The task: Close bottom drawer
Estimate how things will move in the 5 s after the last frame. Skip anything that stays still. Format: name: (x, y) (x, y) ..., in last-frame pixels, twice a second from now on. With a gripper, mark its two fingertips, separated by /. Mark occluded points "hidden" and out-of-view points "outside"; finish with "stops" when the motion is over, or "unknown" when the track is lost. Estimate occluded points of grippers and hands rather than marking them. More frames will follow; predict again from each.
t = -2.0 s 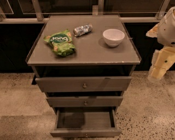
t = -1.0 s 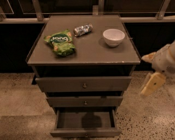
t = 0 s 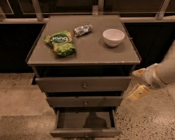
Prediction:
robot gripper with yellow fingers: (133, 73)/(129, 99) (129, 80)/(127, 91) (127, 84)/(127, 86) (123, 94)/(123, 96) (115, 107)/(115, 109) (110, 116)/(110, 117) (109, 119)/(110, 121) (108, 129)/(109, 132) (107, 134)/(108, 136) (106, 135)/(107, 137) (107, 136)/(107, 138)

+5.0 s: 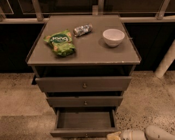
grey wooden drawer with brass knob: (86, 121) (86, 121) (86, 121) (86, 121) (86, 121) (86, 121) (86, 121) (86, 120) (86, 118) (86, 115) (86, 113)
robot gripper with yellow fingers: (107, 136)/(107, 138) (106, 133)/(107, 135) (106, 130)/(106, 132) (105, 129)/(106, 131) (105, 130)/(105, 132) (103, 132)/(103, 134) (101, 134)/(102, 136) (100, 133)/(101, 135) (99, 129)/(100, 132) (98, 126)/(99, 128) (98, 123)/(98, 125)

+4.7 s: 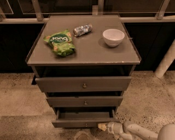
grey wooden drawer with brass knob: (86, 114) (86, 113) (86, 112) (86, 111) (86, 109) (86, 108) stops
robot gripper with yellow fingers: (98, 124)/(98, 127) (98, 123)/(98, 125) (98, 121)/(98, 123) (98, 119)/(98, 121) (100, 116)/(100, 117) (101, 113)/(101, 114) (102, 109)/(102, 111) (104, 107)/(103, 108) (104, 108)/(104, 109) (105, 109)/(104, 110) (105, 109)/(105, 111)

